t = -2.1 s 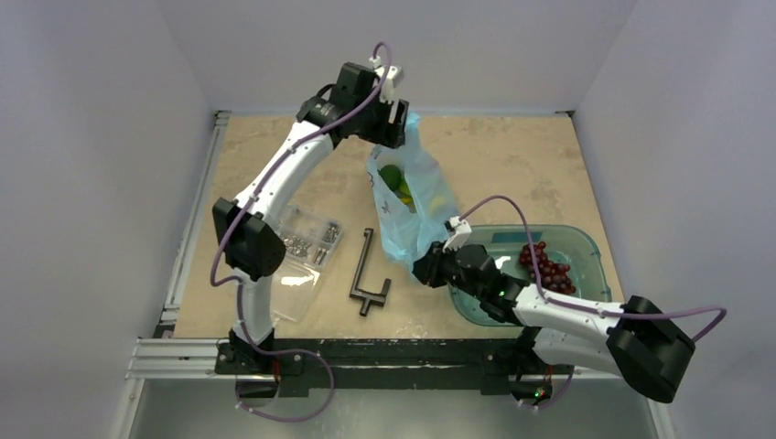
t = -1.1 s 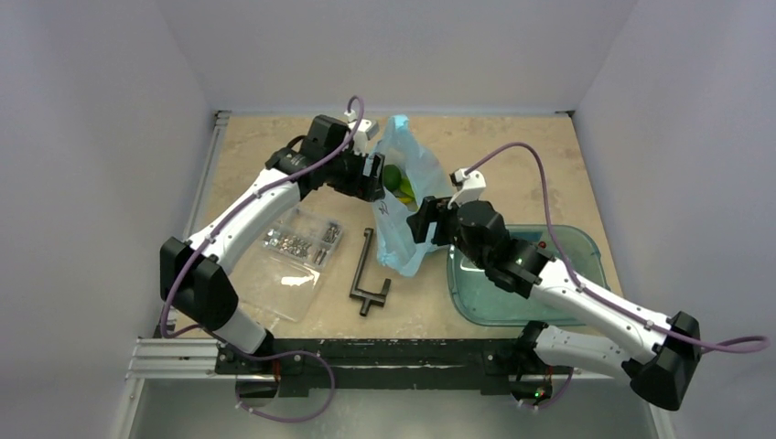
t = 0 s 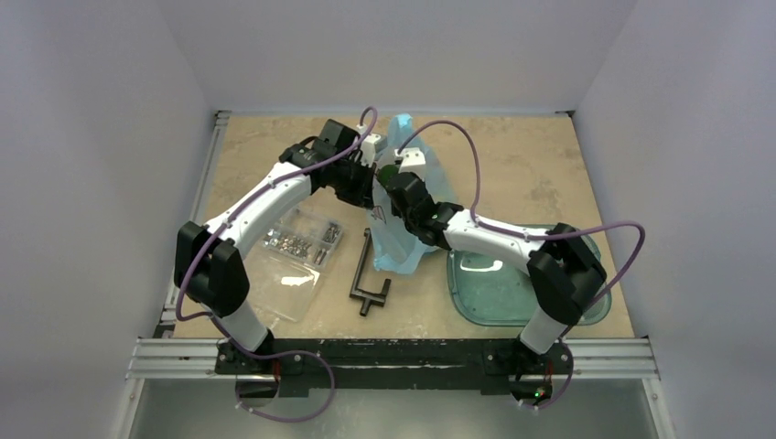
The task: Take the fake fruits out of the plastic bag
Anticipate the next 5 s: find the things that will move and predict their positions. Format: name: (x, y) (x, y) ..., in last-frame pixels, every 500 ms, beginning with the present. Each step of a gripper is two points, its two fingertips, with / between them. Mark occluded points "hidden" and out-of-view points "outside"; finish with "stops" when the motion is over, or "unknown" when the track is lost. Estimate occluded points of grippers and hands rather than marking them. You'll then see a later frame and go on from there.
light green starfruit: hidden hidden hidden hidden (401, 189) (401, 185) (439, 213) (485, 251) (495, 266) (498, 263) (502, 260)
robot's right gripper: (399, 194)/(406, 194) (410, 182)/(426, 179) (399, 188)/(423, 179) (401, 183)/(416, 178) (399, 165)/(415, 159) (393, 172)/(410, 168) (406, 194)/(421, 187) (477, 233)/(496, 237) (491, 255)/(507, 265) (493, 247)/(510, 259) (478, 219)/(505, 232)

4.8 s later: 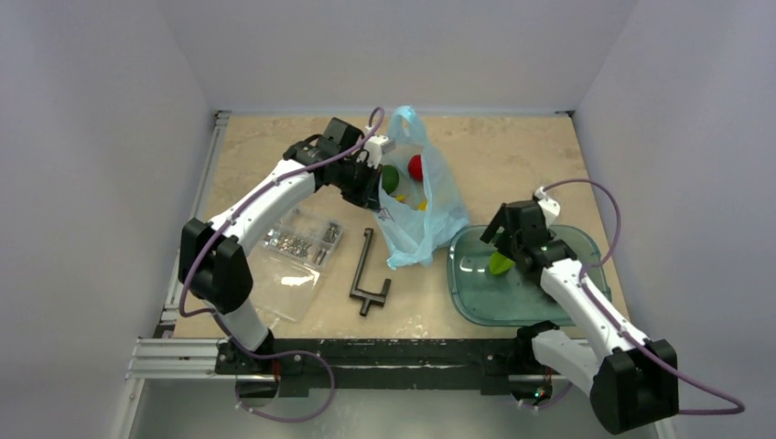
red apple: (420, 167) (420, 167) (420, 167) hidden hidden hidden hidden (414, 174) (443, 184) (482, 219) (479, 252)
robot's right gripper: (488, 234)/(515, 250) (417, 201)/(438, 200) (390, 191)/(396, 190) (392, 172)/(400, 172) (408, 167)/(433, 166) (407, 163)/(429, 161) (405, 161)/(429, 159) (392, 172)/(414, 170) (425, 176)/(450, 174) (467, 210)/(493, 216) (465, 246)/(488, 255)

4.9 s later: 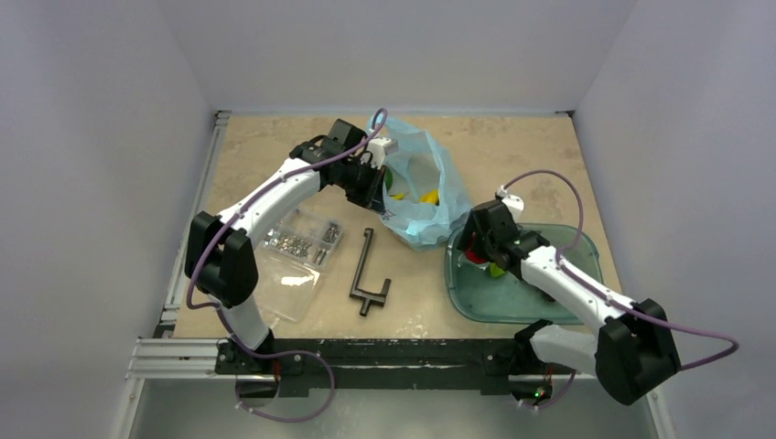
red apple: (479, 251) (479, 257) (473, 269) (477, 260) (478, 253) stops
robot's right gripper: (464, 242)/(488, 251) (465, 250)/(488, 259) (462, 246)/(493, 257) (459, 205)/(487, 210) (408, 181)/(429, 181) (395, 181)/(411, 182) (419, 190)/(440, 192) (416, 206)/(440, 207) (414, 210)/(435, 209) (414, 211)/(438, 208) (417, 224)/(430, 222)

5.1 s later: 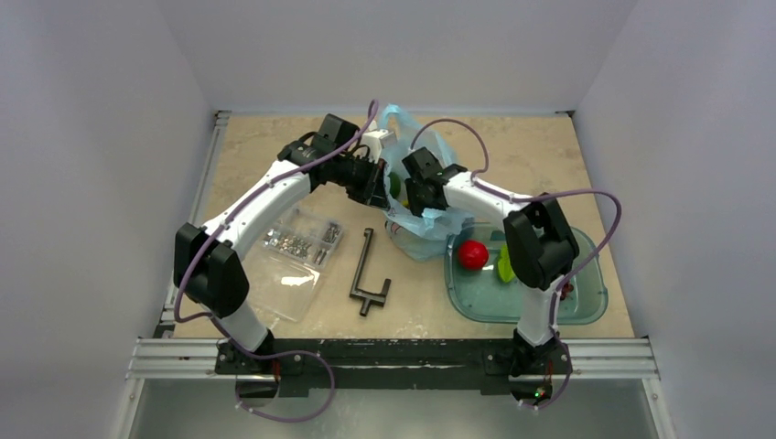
yellow banana: (418, 204) (414, 179) (423, 152) (475, 188) (492, 249) (493, 271) (497, 280) (500, 290) stops
robot's right gripper: (417, 215)/(426, 214) (400, 181)/(408, 180) (403, 152)/(412, 151) (466, 190)/(476, 190) (482, 258)/(492, 261) (478, 269)/(486, 275) (486, 273)/(493, 280) (481, 291)/(490, 302) (474, 276)/(497, 300) (446, 225)/(476, 231) (407, 187)/(427, 184)

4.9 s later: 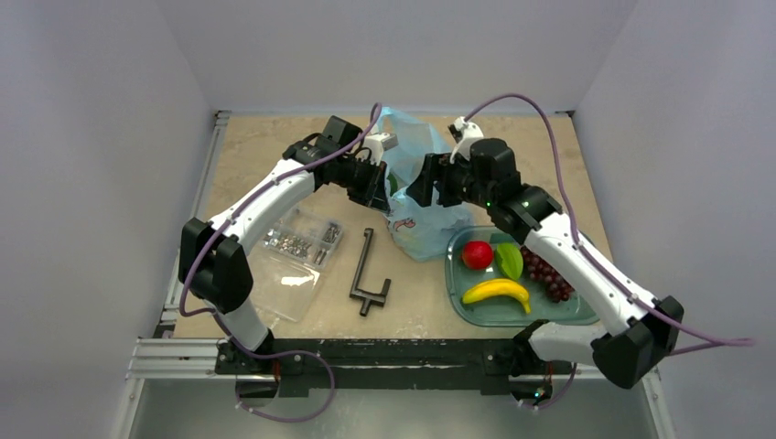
yellow banana: (407, 204) (407, 204) (407, 204) (407, 204) (406, 206) hidden hidden (415, 194) (411, 181) (405, 185) (434, 210)
robot's right gripper: (409, 190)/(431, 187) (412, 186)/(441, 180) (420, 169)/(450, 162) (393, 191)/(411, 188) (388, 212)/(412, 208) (394, 231)/(415, 224) (403, 216)/(411, 214) (404, 188)/(412, 185) (401, 167)/(410, 165) (393, 186)/(397, 184) (430, 220)/(436, 216)

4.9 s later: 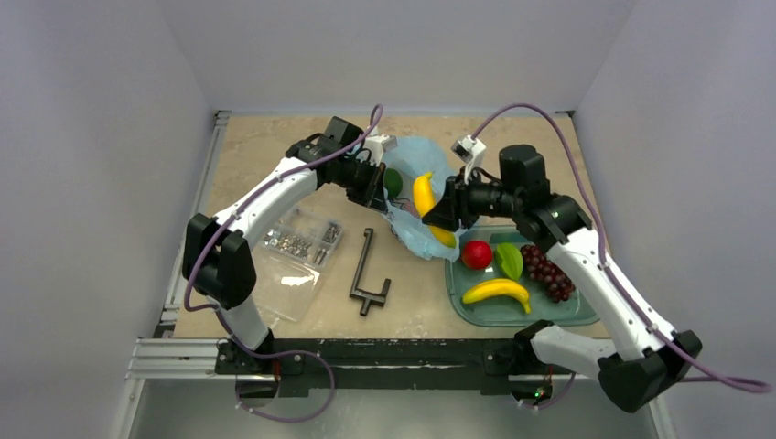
yellow banana: (430, 211) (458, 206) (509, 225) (541, 258) (548, 271) stops
robot's right gripper: (424, 218)/(430, 213) (449, 209)/(456, 206) (514, 209)/(523, 214) (545, 255)/(550, 263) (547, 258)/(556, 274) (554, 240)/(574, 273) (504, 196)/(534, 213) (422, 182)/(443, 182) (400, 185)/(417, 184) (414, 199)/(433, 195) (438, 212)/(465, 205)

